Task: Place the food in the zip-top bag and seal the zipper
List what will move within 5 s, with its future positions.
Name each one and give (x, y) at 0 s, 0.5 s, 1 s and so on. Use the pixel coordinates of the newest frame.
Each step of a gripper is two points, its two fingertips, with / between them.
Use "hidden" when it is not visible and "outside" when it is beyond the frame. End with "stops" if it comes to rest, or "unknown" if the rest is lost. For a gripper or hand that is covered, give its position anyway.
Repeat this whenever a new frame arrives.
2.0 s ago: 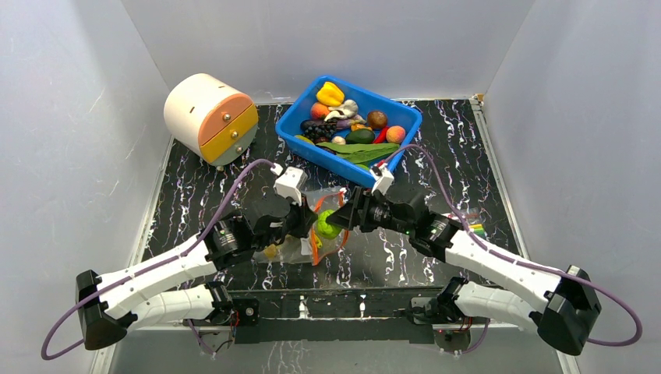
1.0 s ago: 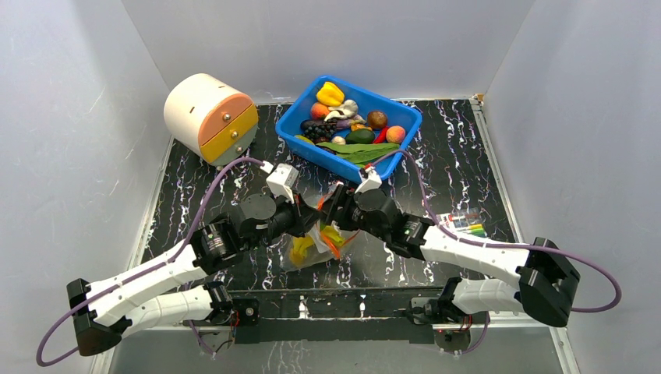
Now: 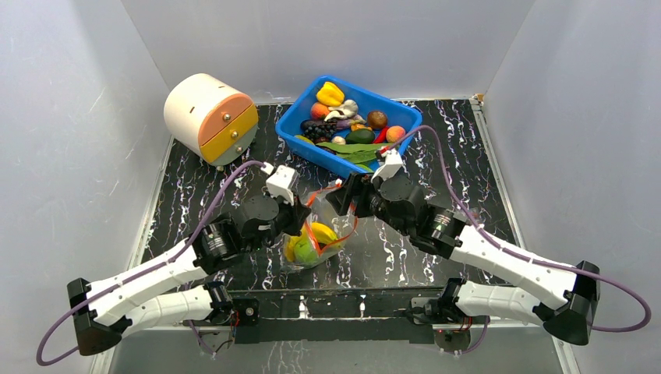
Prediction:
clear zip-top bag with orange zipper: (319, 228) (313, 218) (313, 204) (318, 218) stops
round green fruit: (306, 249) (299, 244) (292, 224) (303, 224) stops
yellow banana: (318, 232) (313, 226) (311, 210) (320, 220) stops
leafy green vegetable: (359, 152) (359, 152) (359, 152) (359, 152) (359, 152) (359, 153) (358, 153) (358, 153) (360, 148) (355, 141) (349, 131)
robot's left gripper: (310, 208)/(310, 208) (293, 198)/(293, 198) (299, 184)/(299, 184) (307, 211)/(307, 211) (310, 219)/(310, 219) (310, 220)/(310, 220) stops
robot's right gripper: (328, 196)/(348, 193) (343, 163)/(365, 160) (358, 148)/(378, 146) (363, 145)/(377, 142) (358, 147)/(369, 140) (354, 150)/(367, 139) (356, 154)/(368, 143) (359, 150)/(364, 146) (362, 136)/(365, 133) (364, 131)/(366, 129) (364, 122)/(366, 120)

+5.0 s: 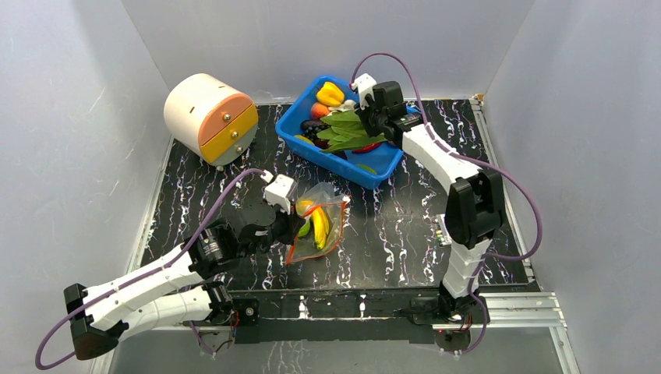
clear zip-top bag with orange zipper: (317, 222) (317, 222) (317, 225) (314, 230) (313, 233) (315, 236) (321, 238) (312, 239) (310, 236) (311, 233) (313, 232)
round green fruit: (302, 226) (302, 226) (302, 230) (306, 237) (305, 244) (306, 250) (309, 253) (295, 251) (294, 251) (296, 252) (300, 251)
yellow banana: (319, 224) (319, 224) (318, 227) (320, 232) (322, 236) (320, 238) (318, 243) stops
leafy green vegetable: (349, 131) (347, 122) (341, 156) (356, 210) (364, 247) (353, 270) (331, 266) (335, 258) (341, 248) (345, 239) (346, 232)
robot's left gripper: (305, 219)/(305, 219) (306, 217)/(306, 217) (306, 216)/(306, 216) (311, 218)/(311, 218) (315, 218)/(315, 218) (318, 220)/(318, 220) (317, 222)/(317, 222) (311, 216)/(311, 216) (316, 207)/(316, 207) stops
robot's right gripper: (364, 123)/(366, 122) (369, 117)/(371, 116) (365, 146)/(366, 144) (364, 195)/(364, 192) (363, 223)/(362, 219) (340, 246)/(338, 242) (327, 244)/(324, 236) (336, 237)/(338, 212) (339, 216)/(348, 200) (334, 238)/(346, 222) (341, 244)/(343, 241)

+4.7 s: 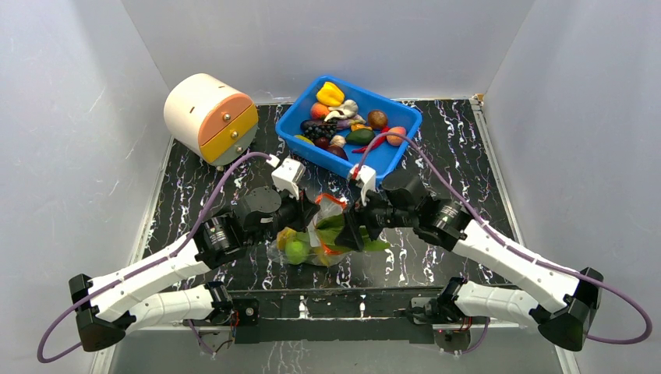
clear zip-top bag with orange zipper: (311, 232) (315, 231) (319, 229) (321, 232) (323, 234) (325, 237) (326, 234) (327, 229) (328, 224) (329, 219) (330, 214)
round green fruit: (296, 252) (303, 249) (310, 247) (311, 249) (312, 252) (312, 255) (314, 254) (316, 252) (318, 250) (320, 248) (322, 246)
yellow banana: (315, 245) (319, 243) (324, 241) (323, 242) (321, 244) (319, 246) (319, 243) (319, 239) (319, 236) (319, 232) (319, 228)
leafy green vegetable: (347, 236) (344, 230) (342, 223) (342, 224) (342, 225) (342, 227) (341, 222) (340, 216) (339, 210) (338, 204) (337, 198)
robot's left gripper: (319, 205)/(319, 205) (320, 209)/(320, 209) (321, 211)/(321, 211) (328, 217)/(328, 217) (332, 219)/(332, 219) (327, 218)/(327, 218) (326, 218)/(326, 218) (327, 217)/(327, 217) (327, 216)/(327, 216) (329, 200)/(329, 200) (316, 190)/(316, 190)
robot's right gripper: (335, 241)/(347, 225) (340, 241)/(341, 240) (339, 226)/(339, 226) (334, 223)/(334, 223) (326, 232)/(326, 232) (322, 231)/(338, 227) (333, 229)/(349, 222) (357, 219)/(367, 216) (365, 230)/(371, 228) (352, 201)/(352, 201) (361, 185)/(361, 185)

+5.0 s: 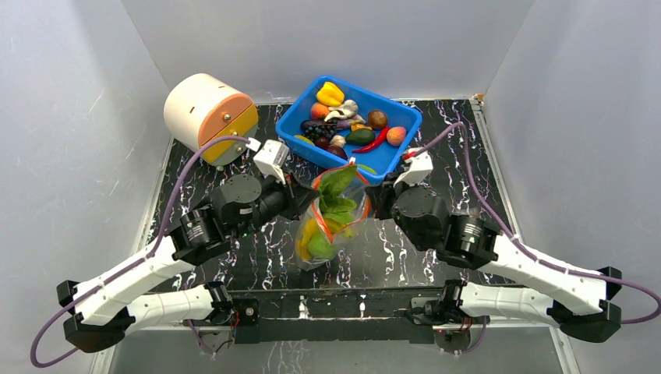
clear zip-top bag with orange zipper: (330, 214) (328, 217) (326, 219) (324, 222) (322, 225) (320, 228) (317, 231) (316, 233) stops
round green fruit: (322, 246) (319, 247) (316, 248) (313, 249) (310, 250) (307, 251) (304, 252) (302, 253) stops
yellow banana: (319, 228) (319, 231) (318, 234) (318, 237) (317, 240) (317, 242) (316, 245) stops
leafy green vegetable: (337, 198) (335, 202) (333, 206) (331, 209) (329, 213) (327, 216) (325, 220) (325, 223) (328, 226) (331, 229) (334, 232)
robot's left gripper: (318, 191)/(318, 191) (315, 188)/(315, 188) (317, 209)/(317, 209) (320, 212)/(320, 212) (319, 218)/(319, 218) (319, 220)/(319, 220) stops
robot's right gripper: (366, 188)/(366, 188) (352, 197)/(352, 197) (341, 218)/(353, 209) (326, 245)/(336, 224) (337, 245)/(348, 227) (338, 233)/(338, 233) (337, 223)/(337, 223) (323, 229)/(323, 229) (320, 238)/(326, 237) (328, 234)/(336, 232) (327, 248)/(330, 246)

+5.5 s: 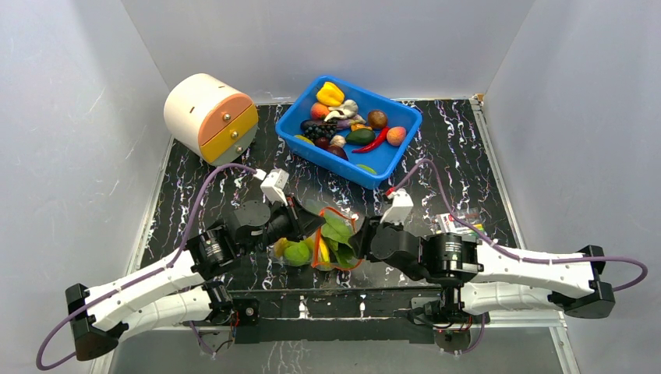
round green fruit: (296, 253) (296, 254) (295, 255) (294, 256) (293, 257) (292, 258) (291, 259) (290, 261) stops
yellow banana: (318, 249) (316, 249) (313, 249) (311, 250) (308, 250) (306, 250) (304, 250) (301, 250) (299, 251) stops
leafy green vegetable: (337, 236) (335, 235) (334, 234) (333, 234) (331, 233) (330, 233) (329, 232) (327, 232) stops
robot's left gripper: (324, 219)/(324, 219) (324, 219)/(324, 219) (318, 209)/(318, 209) (310, 207)/(310, 207) (308, 210)/(308, 210) (309, 211)/(309, 211) (316, 214)/(316, 214) (297, 203)/(297, 203) (297, 220)/(297, 220) (306, 219)/(306, 219) (307, 218)/(307, 218)
robot's right gripper: (351, 241)/(360, 240) (364, 255)/(370, 254) (344, 219)/(344, 219) (342, 230)/(352, 230) (345, 250)/(350, 250) (336, 234)/(336, 234) (322, 227)/(325, 227) (307, 214)/(307, 214) (313, 224)/(317, 223) (332, 218)/(339, 218) (333, 231)/(339, 229)

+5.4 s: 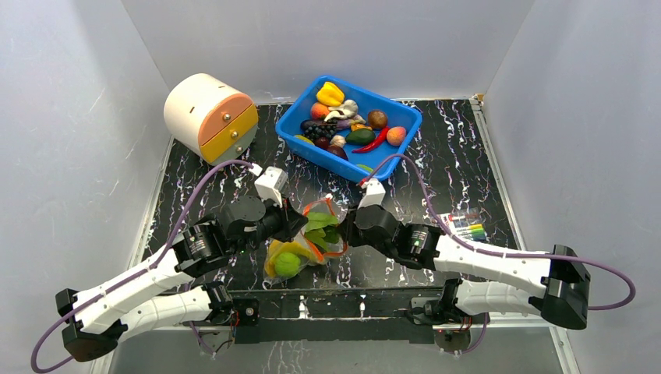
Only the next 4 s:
leafy green vegetable: (322, 229) (322, 231) (323, 233) (323, 235) (323, 237) (323, 239) (323, 241) stops
robot's right gripper: (338, 228)/(339, 228) (350, 224)/(350, 224) (346, 227)/(351, 226) (328, 219)/(334, 218) (334, 250)/(336, 250) (333, 251)/(337, 250) (334, 233)/(345, 230) (345, 191)/(364, 187) (357, 157)/(375, 154)

